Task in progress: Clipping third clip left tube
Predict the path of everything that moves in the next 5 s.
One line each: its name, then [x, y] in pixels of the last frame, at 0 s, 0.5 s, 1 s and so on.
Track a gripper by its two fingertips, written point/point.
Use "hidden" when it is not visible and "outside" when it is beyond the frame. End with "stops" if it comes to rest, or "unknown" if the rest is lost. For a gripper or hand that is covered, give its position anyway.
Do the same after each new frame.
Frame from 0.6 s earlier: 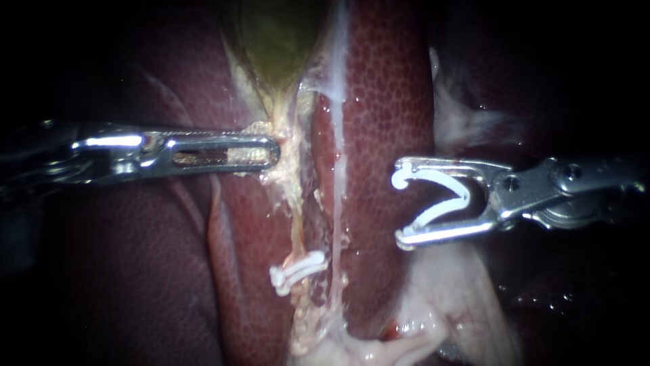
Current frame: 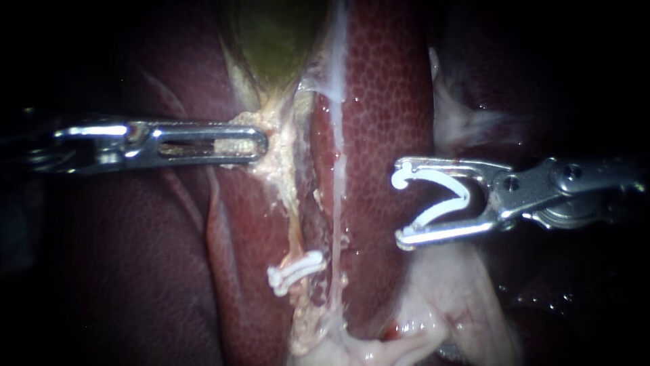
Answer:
white surgical clip: [432, 200] [426, 200] [420, 200] [408, 202] [359, 210] [315, 218] [285, 231] [267, 239] [256, 236] [246, 233] [242, 231]
yellowish cystic duct: [290, 205] [276, 202] [262, 198] [251, 195] [251, 196] [250, 197] [247, 199] stops
pair of white clips: [296, 272] [284, 270] [272, 267] [262, 264] [263, 265] [262, 266] [258, 267] [255, 268] stops
left gripper: [267, 141]/[264, 146] [250, 130]/[247, 135] [234, 118]/[231, 124] [220, 109]/[217, 115] [220, 111]/[217, 117] [221, 112]/[218, 119] [221, 113]/[218, 119] stops
right gripper: [395, 166]/[397, 241] [390, 166]/[391, 241] [384, 166]/[385, 241] [372, 167]/[373, 242] [326, 177]/[325, 245] [287, 186]/[284, 250] [261, 200]/[256, 261] [242, 209]/[238, 269] [229, 208]/[228, 266] [215, 208]/[218, 263] [209, 214]/[212, 257]

